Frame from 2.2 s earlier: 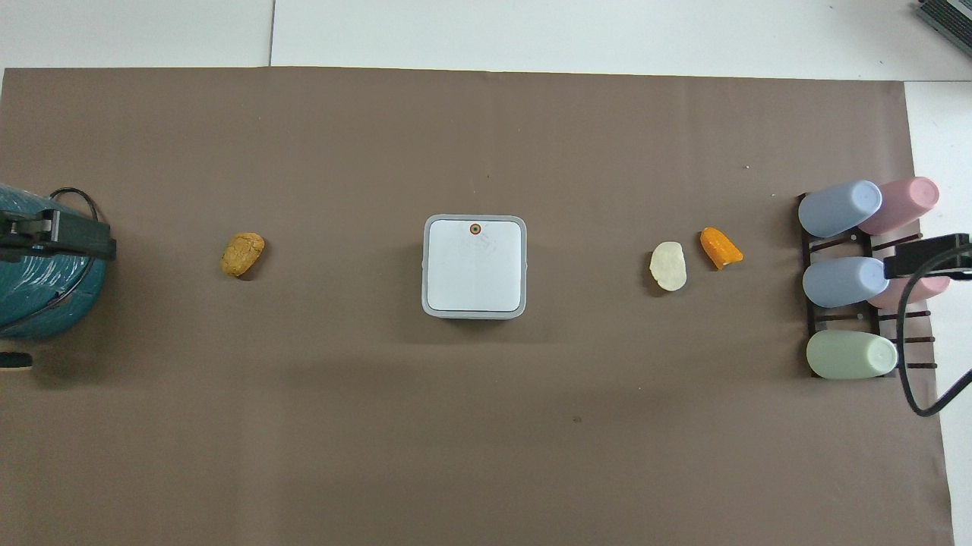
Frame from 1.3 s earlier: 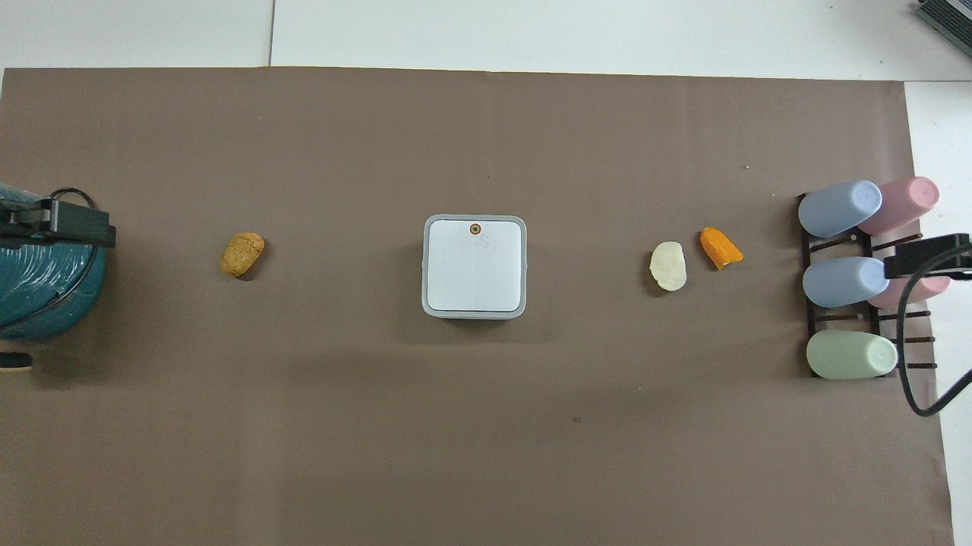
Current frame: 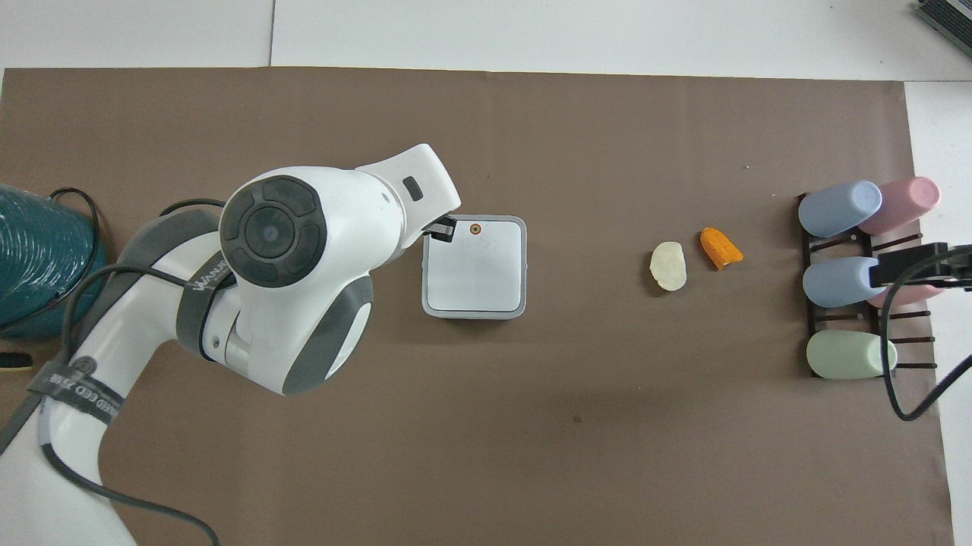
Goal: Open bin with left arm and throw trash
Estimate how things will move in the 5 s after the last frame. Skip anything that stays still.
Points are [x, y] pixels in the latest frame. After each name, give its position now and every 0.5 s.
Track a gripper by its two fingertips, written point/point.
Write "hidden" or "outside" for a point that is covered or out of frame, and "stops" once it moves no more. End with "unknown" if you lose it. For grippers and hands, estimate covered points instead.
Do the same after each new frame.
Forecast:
white bin lid: [474, 265] [474, 265] [474, 265] [474, 270] [474, 288] [474, 300] stops
cream white scrap: [668, 265] [668, 265] [668, 265] [668, 265] [668, 265] [668, 265] [667, 261] [626, 246] [560, 230] [475, 250] [478, 260]
robot's left gripper: [417, 210]/[416, 209] [459, 212]/[459, 211] [473, 221]/[472, 221] [447, 246]/[446, 246] [317, 259]/[316, 259] [212, 235]/[211, 235] [193, 236]/[142, 229] [206, 228]/[140, 216] [231, 237]/[174, 217] [255, 252]/[205, 230] [245, 241]/[223, 232]
robot's right gripper: [966, 279]/[877, 276] [963, 281]/[875, 278] [852, 250]/[780, 251] [724, 232]/[668, 232] [692, 263]/[640, 264] [682, 266]/[645, 267] [669, 263]/[657, 263] [673, 234]/[667, 232] [554, 225]/[549, 221] [480, 250]/[476, 246] [485, 260]/[481, 255]

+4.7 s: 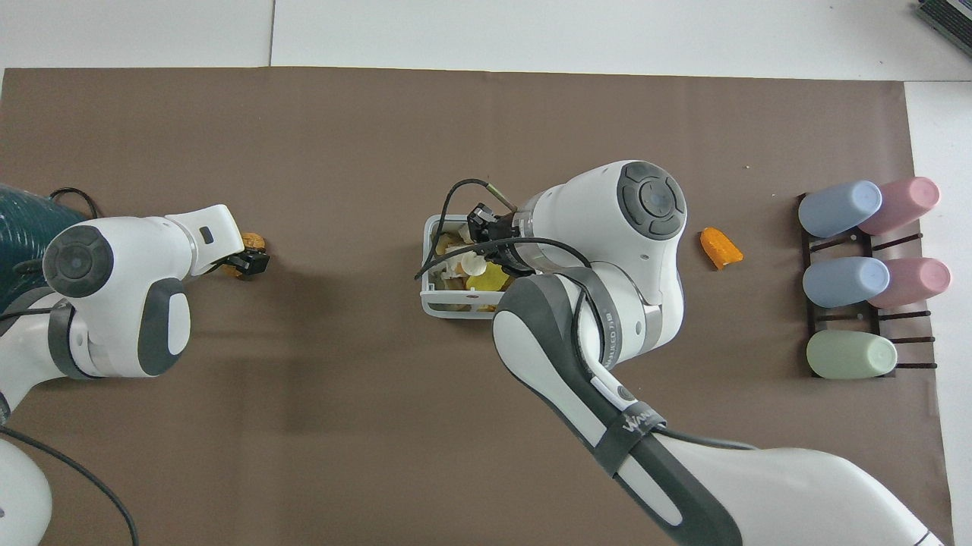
brown bread piece: [243, 255] [231, 238] [259, 207] [327, 200] [422, 233] [463, 260] [481, 278] stops
orange scrap: [720, 247] [720, 247] [720, 247] [720, 247] hidden hidden [720, 247] [720, 245] [701, 232] [619, 226] [515, 249]
robot's left gripper: [257, 251]/[209, 231] [240, 230]/[218, 221] [256, 193]/[230, 184] [338, 181]/[311, 175] [432, 207]/[405, 201] [489, 230]/[442, 216] [473, 248]/[412, 230] [343, 225]/[273, 219] [210, 226]/[131, 227] [155, 219]/[65, 219] [147, 232]/[58, 234]
robot's right gripper: [483, 255]/[478, 251] [485, 261]/[482, 258] [496, 268]/[468, 240] [511, 268]/[466, 224] [648, 215]/[594, 190] [735, 212]/[684, 230] [742, 227]/[703, 260] [733, 237]/[711, 256] [721, 235]/[702, 244] [619, 230]/[595, 229] [512, 252]/[492, 239]

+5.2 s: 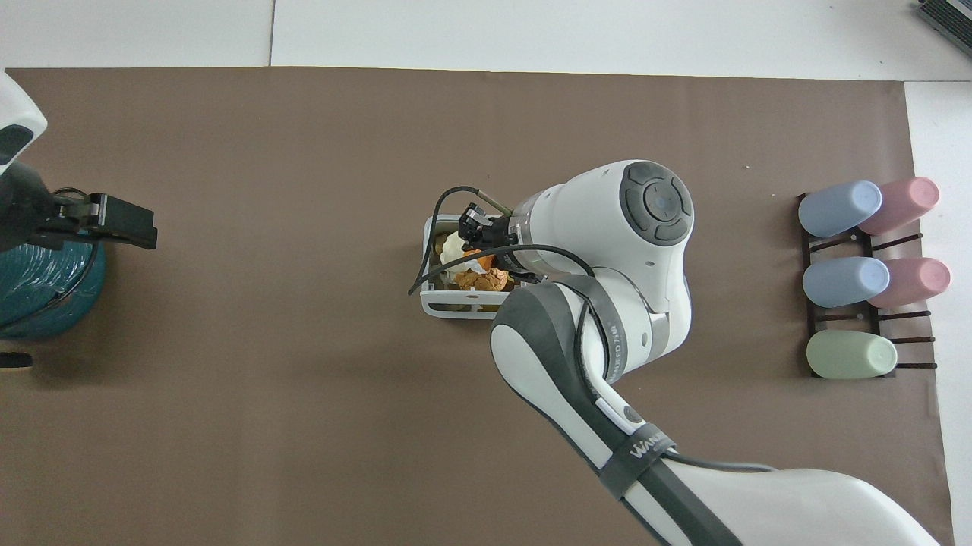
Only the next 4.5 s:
robot's right gripper: [486, 261]/[468, 247] [480, 267]/[463, 253] [480, 266]/[463, 253] [480, 267]/[462, 252] [485, 269]/[452, 243] [516, 263]/[466, 225] [652, 203]/[590, 180] [817, 194]/[742, 186] [960, 244]/[875, 237] [931, 255]/[849, 250]

